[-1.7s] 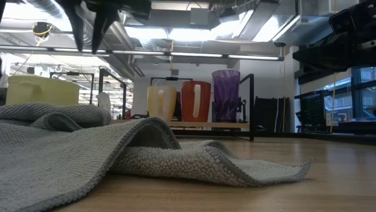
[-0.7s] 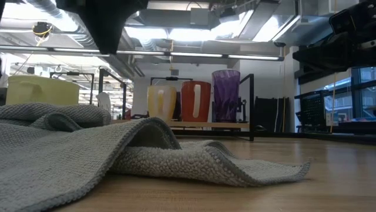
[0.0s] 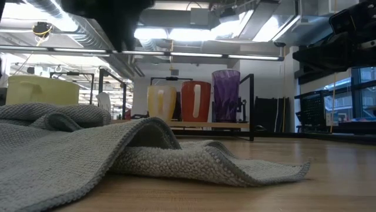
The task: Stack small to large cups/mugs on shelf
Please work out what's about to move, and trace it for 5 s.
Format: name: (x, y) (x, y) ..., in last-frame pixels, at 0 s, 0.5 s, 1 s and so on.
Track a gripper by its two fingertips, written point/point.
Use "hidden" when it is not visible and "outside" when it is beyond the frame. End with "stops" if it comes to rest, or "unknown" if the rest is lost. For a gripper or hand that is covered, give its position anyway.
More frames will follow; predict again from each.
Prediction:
pale yellow mug: (42, 110) (42, 110) (42, 110) (42, 110) (42, 110) (42, 110) (42, 110) (42, 110) (42, 110) (45, 110) (61, 107)
robot's left gripper: (120, 53)/(128, 51) (49, 36)/(59, 37) (6, 48)/(19, 51) (4, 66)/(18, 70) (18, 72)/(31, 74) (26, 77)/(38, 77) (22, 65)/(32, 64) (20, 73)/(30, 71) (6, 80)/(19, 78) (18, 93)/(30, 92) (39, 94)/(40, 94)

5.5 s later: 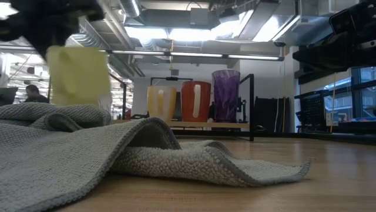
pale yellow mug: (79, 77) (114, 52) (127, 72) (137, 89) (136, 92) (139, 98) (134, 101) stops
robot's left gripper: (58, 73)/(58, 73) (97, 44)/(97, 44) (113, 61)/(113, 61) (122, 79)/(122, 79) (121, 81)/(121, 81) (124, 88)/(124, 88) (121, 88)/(124, 88) (119, 87)/(123, 87) (142, 59)/(145, 58) (154, 63)/(155, 63) (145, 81)/(145, 81)

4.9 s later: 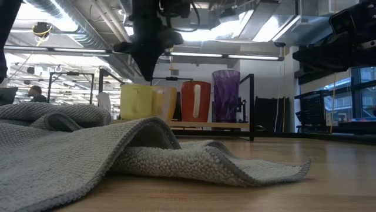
pale yellow mug: (136, 102) (136, 102) (135, 102) (135, 102) (133, 102) (131, 103) stops
robot's left gripper: (148, 80)/(148, 80) (141, 84)/(141, 84) (139, 84)/(139, 84) (144, 83)/(144, 83) (140, 90)/(140, 90) (137, 94)/(137, 94) (139, 95)/(139, 95) (148, 74)/(148, 74) (130, 65)/(130, 65) (131, 79)/(131, 79) (130, 90)/(130, 90)

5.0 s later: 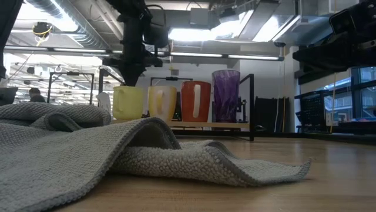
robot's left gripper: (130, 90)/(130, 90) (134, 92)/(134, 92) (136, 92)/(136, 92) (140, 92)/(140, 92) (165, 56)/(165, 56) outside outside outside outside (83, 5)/(81, 2) (81, 60)/(79, 58)

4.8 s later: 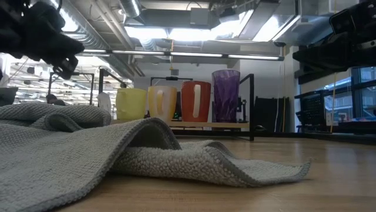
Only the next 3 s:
robot's left gripper: (83, 49)/(81, 47) (81, 61)/(80, 60) stops

